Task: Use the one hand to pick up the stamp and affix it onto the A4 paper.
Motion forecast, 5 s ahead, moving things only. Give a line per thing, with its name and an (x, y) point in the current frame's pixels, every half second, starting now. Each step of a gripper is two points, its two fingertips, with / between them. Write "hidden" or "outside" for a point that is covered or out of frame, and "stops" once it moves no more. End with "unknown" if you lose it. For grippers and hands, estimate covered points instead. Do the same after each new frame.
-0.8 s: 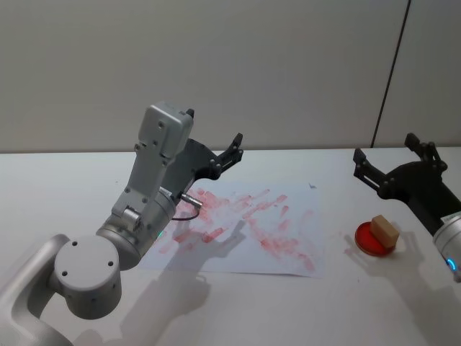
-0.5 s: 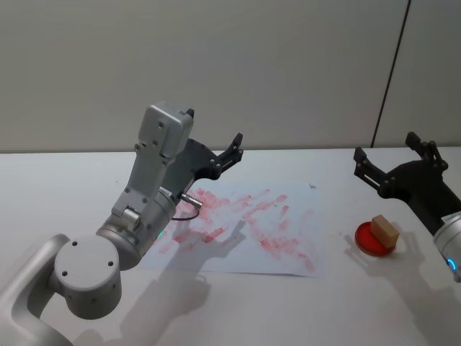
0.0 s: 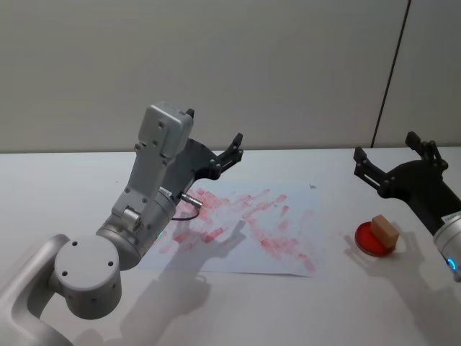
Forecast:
wooden stamp: (384, 231) (384, 231) (384, 231) (384, 231) (384, 231) (384, 231) (384, 231) (377, 222) (346, 221) (310, 222) (280, 225)
robot's right gripper: (358, 155)/(406, 140) (372, 172)/(420, 158) (400, 222)/(448, 208) (400, 228)/(447, 213) (381, 235)/(423, 219) (366, 239)/(404, 223) (369, 236)/(388, 227) (370, 227)/(379, 223) (333, 193)/(342, 189) (287, 201)/(295, 196) (272, 232)/(279, 226)

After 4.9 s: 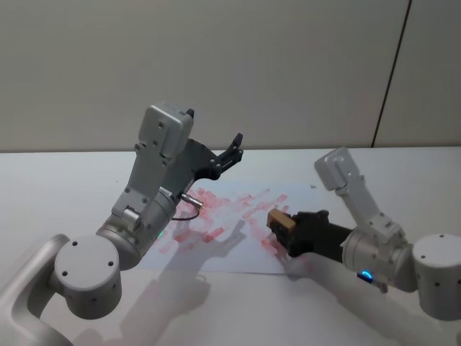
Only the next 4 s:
wooden stamp: (281, 223) (279, 233) (280, 231) (299, 211) (353, 194) (369, 206) (385, 218) (381, 228) (381, 230)
robot's right gripper: (273, 227)/(281, 221) (270, 243)/(277, 237) (271, 246)/(278, 241) (288, 204)/(296, 199) (358, 198)/(367, 195) (394, 214)/(404, 210) (383, 221)/(392, 217) (372, 230)/(381, 225) (359, 236)/(386, 223)

